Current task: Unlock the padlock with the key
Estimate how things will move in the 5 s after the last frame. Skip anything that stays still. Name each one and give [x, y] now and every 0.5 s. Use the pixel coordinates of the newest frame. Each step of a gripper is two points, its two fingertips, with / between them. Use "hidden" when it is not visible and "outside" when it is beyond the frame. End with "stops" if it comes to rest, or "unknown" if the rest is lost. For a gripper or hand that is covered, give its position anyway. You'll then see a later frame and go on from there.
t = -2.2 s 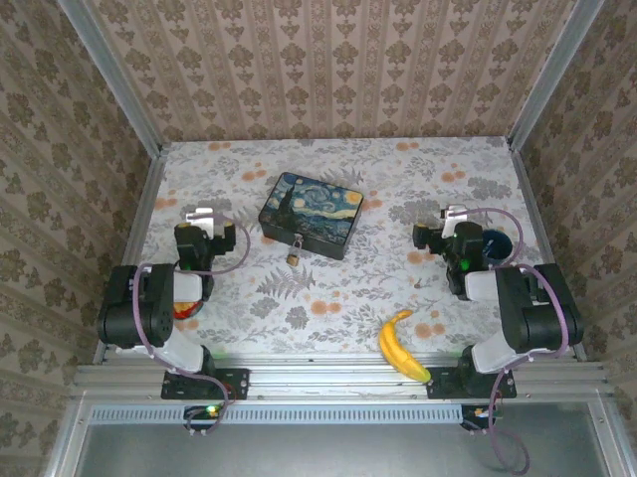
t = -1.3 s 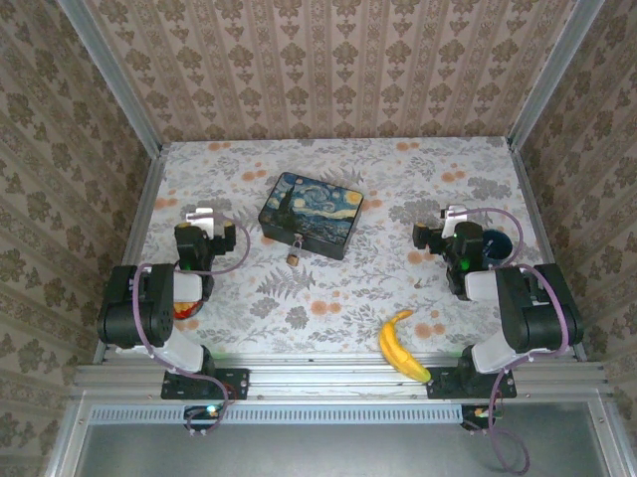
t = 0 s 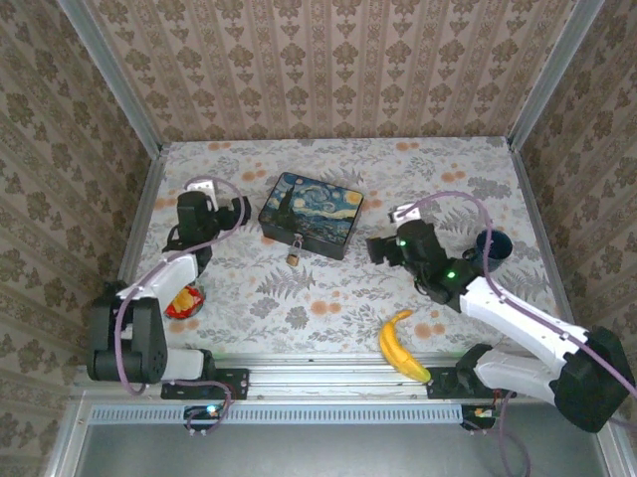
Starry Night tin box: [311, 215] [311, 215] [318, 215] [325, 219] [317, 215] [309, 212] [307, 211] stops
brass padlock: [295, 253] [295, 253] [301, 255] [318, 260] [318, 256] [318, 253] stops
robot's left gripper: [210, 206]/[242, 200] [257, 202]/[284, 202] [283, 210]/[303, 212] [288, 227]/[308, 229] [284, 232]/[302, 231] [278, 230]/[296, 228] [270, 230]/[294, 227] [236, 232]/[269, 226] [239, 243]/[271, 236] stops
robot's right gripper: [376, 237]/[413, 228] [340, 263]/[370, 253] [347, 260]/[376, 255] [369, 241]/[394, 244] [353, 228]/[372, 232] [339, 208]/[356, 212] [339, 207]/[362, 210] [398, 251]/[415, 251] [419, 278]/[432, 281] [415, 279]/[428, 283] [419, 284]/[429, 287]

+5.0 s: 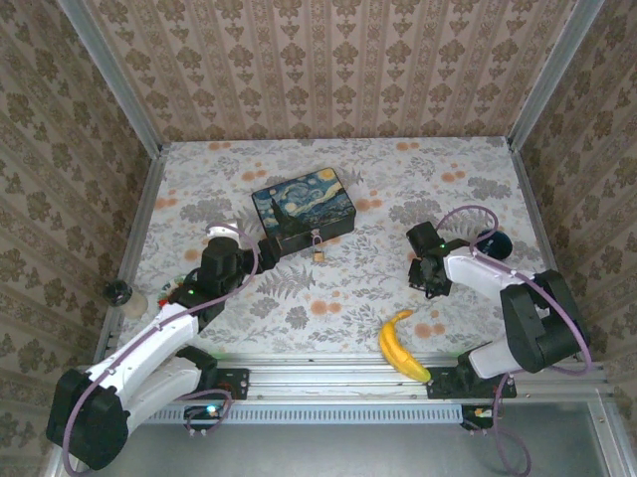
small metal key: [416, 287] [414, 289] [413, 291] [411, 293] [411, 293] [411, 293] [410, 292] [402, 283] [387, 270] [371, 255] [350, 238]
robot's left gripper: [240, 247]/[272, 241] [240, 249]/[272, 242] [239, 248]/[270, 242] [237, 249]/[269, 242] [234, 248]/[266, 241] [230, 247]/[261, 239] [229, 247]/[260, 238] [231, 247]/[261, 238] [234, 246]/[264, 238] [255, 235]/[279, 235] [294, 238]/[313, 257]
robot's right gripper: [419, 284]/[429, 287] [421, 285]/[425, 287] [421, 285]/[426, 287] [413, 281]/[422, 282] [412, 287]/[422, 287] [412, 290]/[420, 290] [413, 288]/[415, 288] [406, 281]/[407, 281] [390, 262]/[390, 262] [373, 246]/[374, 246] [349, 229]/[350, 229]

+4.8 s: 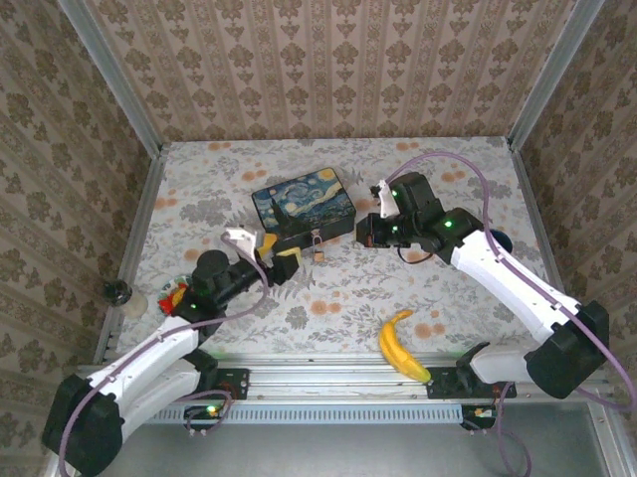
small metal key: [357, 241] [338, 234] [335, 235] [335, 235] [335, 235] [322, 239] [313, 255] [312, 262] [312, 264] [310, 265] [324, 254]
robot's left gripper: [276, 237]/[298, 249] [317, 240]/[332, 260] [333, 229]/[341, 240] [338, 230]/[344, 239] [341, 233]/[341, 233] [320, 236]/[320, 236] [305, 263]/[305, 263] [305, 271]/[305, 271] [306, 272]/[306, 272] [305, 272]/[305, 272] [289, 231]/[301, 253]
robot's right gripper: [356, 234]/[356, 234] [343, 222]/[343, 223] [341, 225]/[341, 226] [340, 224]/[341, 224] [340, 224]/[341, 224] [352, 224]/[358, 224] [331, 248]/[335, 242] [315, 266]/[318, 258] [312, 267]/[315, 261] [312, 265]/[312, 265] [330, 253]/[330, 253]

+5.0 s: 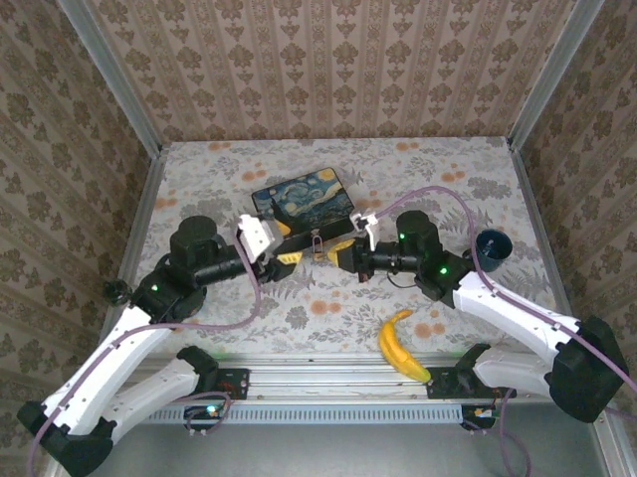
small metal key: [324, 254] [331, 232] [332, 226] [325, 216] [323, 212] [322, 211] [324, 224] [327, 241] [326, 247] stops
robot's left gripper: [290, 232]/[301, 254] [281, 220]/[297, 229] [287, 220]/[299, 225] [305, 217]/[313, 221] [317, 211]/[319, 212] [317, 210]/[317, 210] [315, 216]/[315, 216] [322, 236]/[322, 236] [323, 249]/[323, 249] [323, 249]/[323, 249] [321, 244]/[321, 244]
robot's right gripper: [330, 254]/[330, 253] [339, 231]/[340, 231] [339, 226]/[339, 226] [330, 215]/[330, 215] [328, 214]/[328, 214] [327, 213]/[327, 213] [326, 215]/[329, 214] [341, 235]/[346, 226] [330, 249]/[331, 241] [324, 252]/[326, 245] [324, 254]/[325, 248]

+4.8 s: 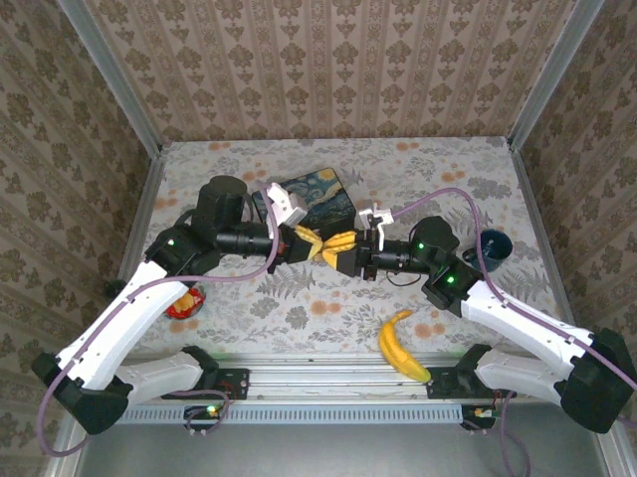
small metal key: [324, 246] [323, 247] [321, 248] [343, 246] [364, 248] [373, 256] [379, 261] [377, 260] [375, 259] [365, 269] [351, 275]
robot's left gripper: [321, 245]/[321, 245] [321, 245]/[321, 245] [318, 245]/[319, 245] [287, 210]/[308, 233] [287, 239]/[321, 246] [302, 255]/[330, 258] [307, 250]/[325, 251] [307, 251]/[323, 251] [311, 251]/[321, 251] [314, 253]/[323, 252] [324, 263]/[332, 260]
robot's right gripper: [324, 254]/[325, 247] [324, 253]/[325, 249] [324, 251]/[324, 251] [334, 242]/[334, 242] [370, 249]/[370, 249] [379, 263]/[380, 263] [383, 265]/[383, 265] [381, 263]/[381, 263] [379, 263]/[380, 263] [370, 273]/[370, 273] [354, 278]/[354, 278]

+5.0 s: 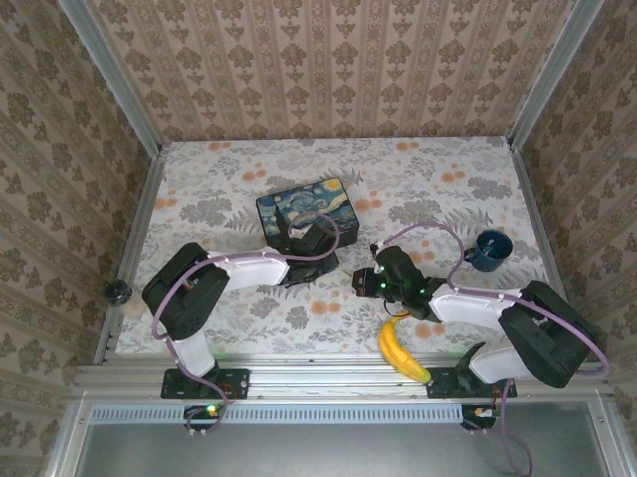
small metal key: [351, 275] [351, 271] [350, 268] [350, 265] [351, 264] [351, 261] [352, 259] stops
robot's left gripper: [324, 263]/[332, 260] [335, 259]/[341, 254] [340, 254]/[346, 249] [342, 252]/[347, 247] [344, 251]/[349, 246] [344, 251]/[349, 246] [345, 249]/[351, 244] [346, 249]/[351, 244] stops
robot's right gripper: [354, 279]/[354, 279] [358, 277]/[359, 277] [354, 275]/[355, 275] [355, 270]/[355, 270] [355, 269]/[355, 269] [355, 266]/[356, 266] [356, 264]/[357, 264] [357, 262]/[358, 262] stops

